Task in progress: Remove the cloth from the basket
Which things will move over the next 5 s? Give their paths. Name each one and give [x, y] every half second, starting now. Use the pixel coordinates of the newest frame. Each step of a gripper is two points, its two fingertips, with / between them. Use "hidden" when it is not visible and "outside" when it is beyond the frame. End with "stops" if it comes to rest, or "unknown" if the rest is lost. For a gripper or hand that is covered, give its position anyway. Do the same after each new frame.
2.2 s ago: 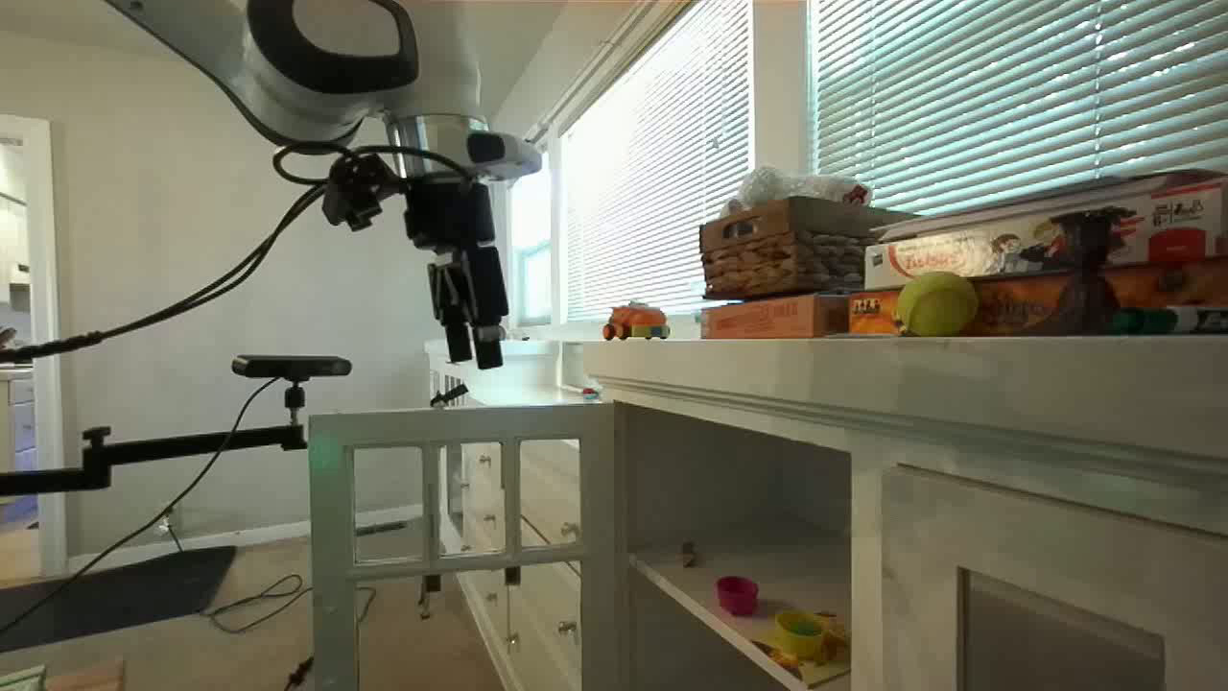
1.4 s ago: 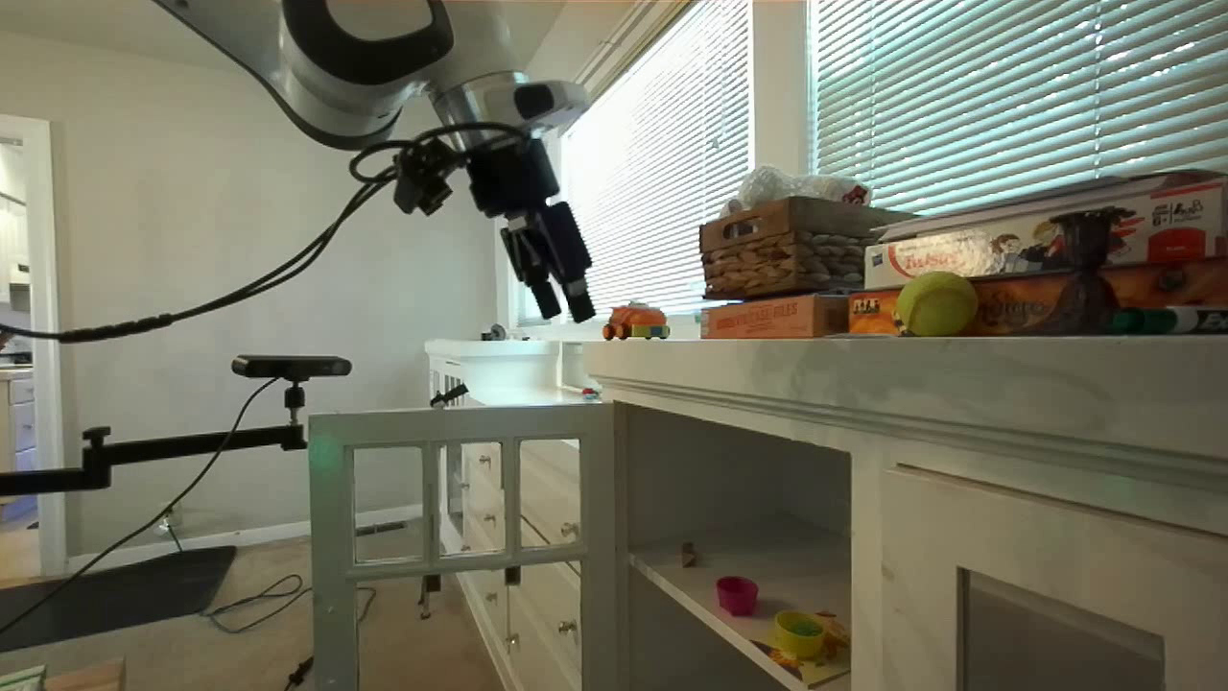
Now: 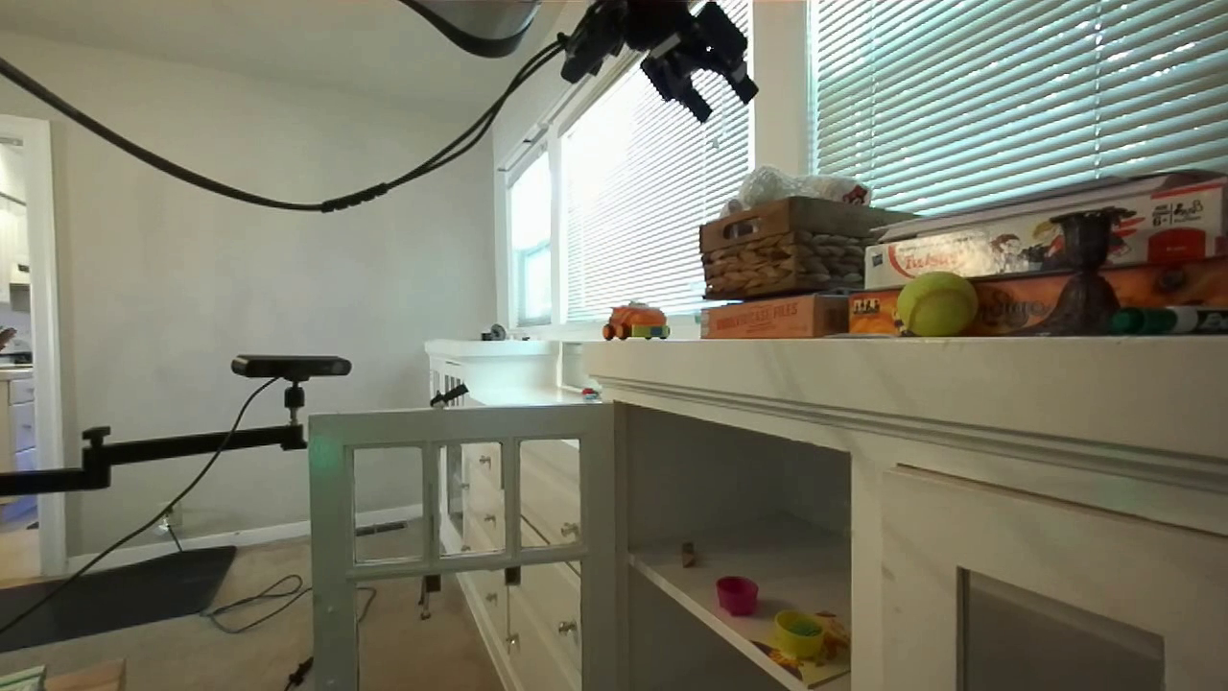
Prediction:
white cloth with red and brown pattern: [802, 215] [802, 215] [802, 215] [802, 215] [802, 215] [802, 215] [802, 215] [802, 215] [806, 208] [819, 179] [831, 134]
clear crumpled plastic wrap: [789, 194] [789, 194] [789, 194] [789, 194] [789, 194] [789, 194] [789, 194] [789, 196] [793, 187] [807, 139] [823, 73]
gripper: [752, 97]/[710, 117] [783, 91]/[741, 110] [792, 100]/[749, 118] [806, 125]/[765, 138] [797, 149]/[758, 158] [798, 167]/[758, 178] [796, 181]/[757, 188] [790, 203]/[768, 206] [784, 202]/[779, 203] [808, 140]/[803, 142] [838, 38]/[833, 40]

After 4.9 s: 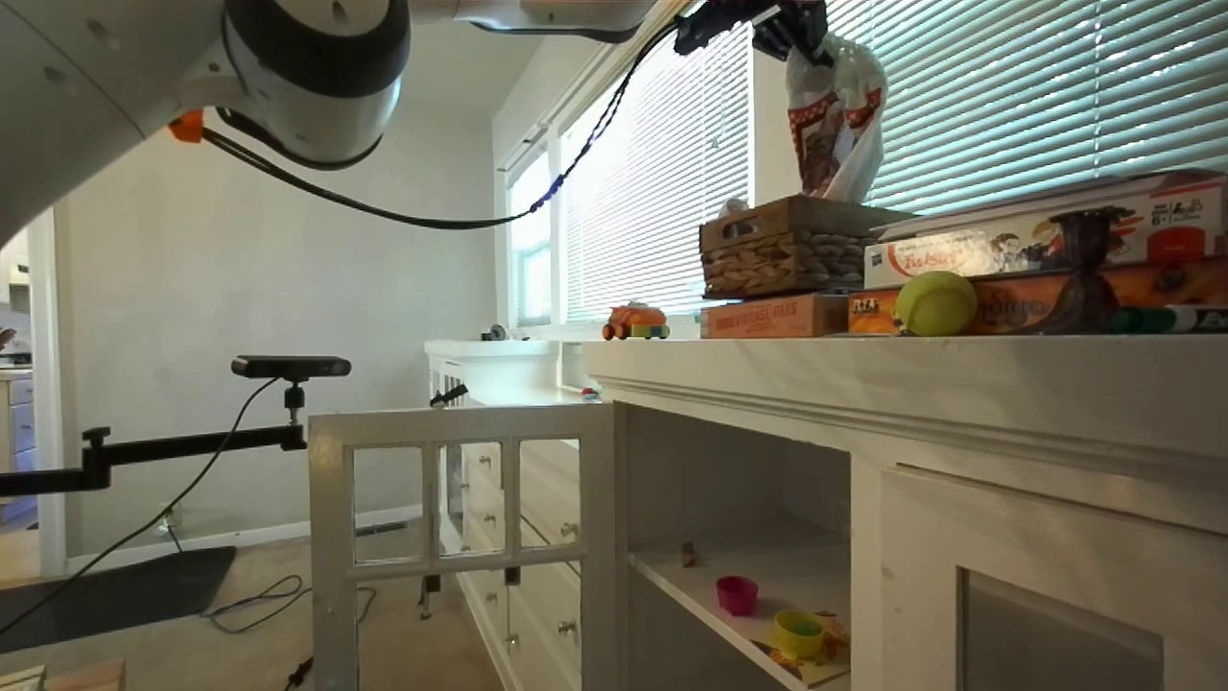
white cloth with red and brown pattern: [831, 142] [832, 110] [836, 100] [852, 103] [892, 113] [929, 125] [957, 145] [974, 171] [979, 182] stops
clear crumpled plastic wrap: [823, 73] hidden hidden hidden hidden hidden [990, 35] [1018, 115] [1030, 152] stops
gripper: [829, 66]/[825, 68] outside outside outside outside outside outside [1009, 5]/[993, 22] [966, 37]/[937, 58] [875, 57]/[844, 77] [841, 102]/[806, 121]

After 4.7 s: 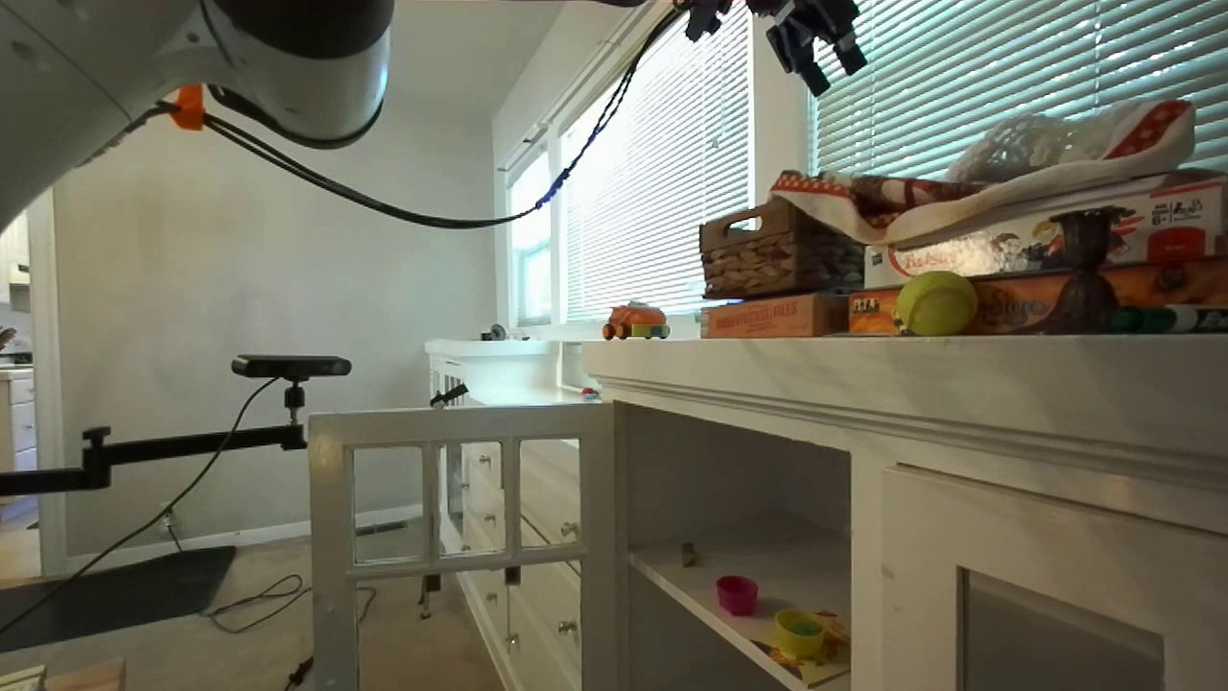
white cloth with red and brown pattern: [979, 182] [979, 182] [979, 182] [979, 182] [977, 179] [969, 161] [974, 135] [1010, 118] [1037, 110] [1041, 121] [1046, 132]
clear crumpled plastic wrap: [1030, 152] [1030, 152] [1030, 152] [1030, 152] [1030, 152] [1030, 151] [1037, 147] [1050, 142] [1058, 143] [1067, 148] [1072, 150]
gripper: [858, 70]/[826, 91] [822, 133]/[785, 147] [812, 167]/[770, 179] [803, 193]/[777, 198] [796, 187]/[794, 188] [831, 106]/[829, 106] [913, 21]/[910, 22] outside outside outside [1104, 26]/[1085, 35]

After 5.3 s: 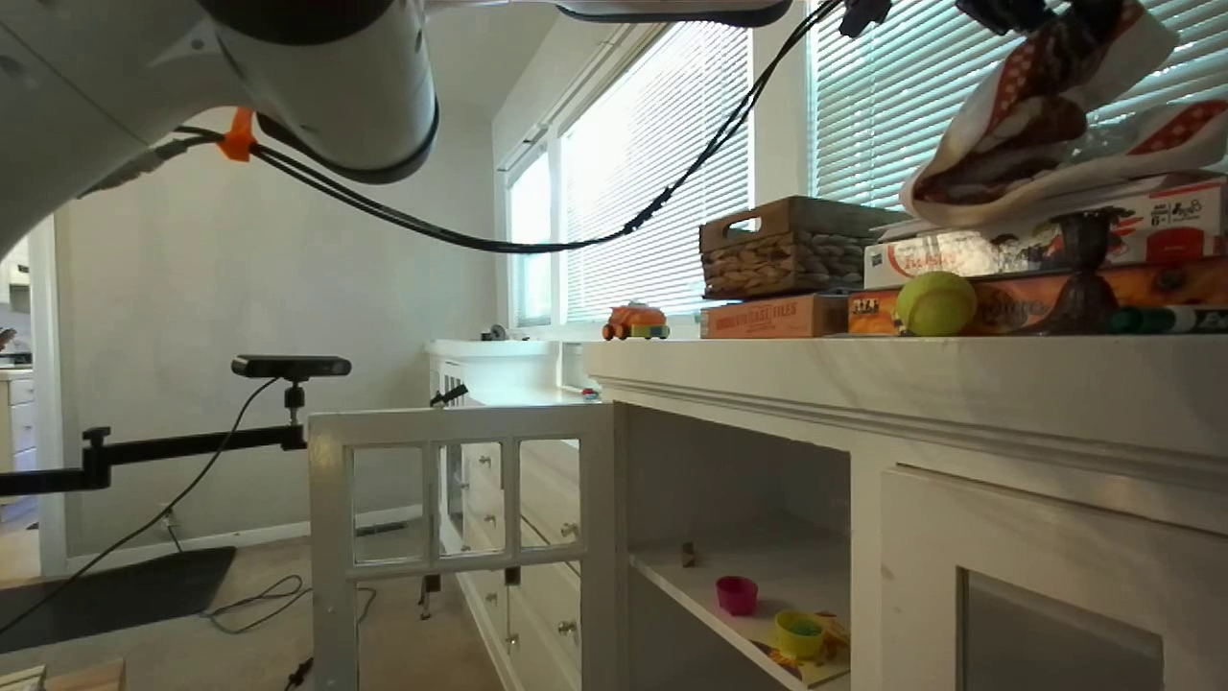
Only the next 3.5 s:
white cloth with red and brown pattern: [1050, 134] [1051, 131] [1042, 143] [1032, 150] [1032, 153] [1032, 163] [1032, 173] [1032, 178]
gripper: [1117, 18]/[1071, 41] outside/[1051, 32] [1094, 28]/[1030, 67] [1039, 49]/[989, 92] [1030, 57]/[982, 96] [1019, 57]/[973, 95] [929, 158]/[890, 193] [897, 149]/[850, 188]

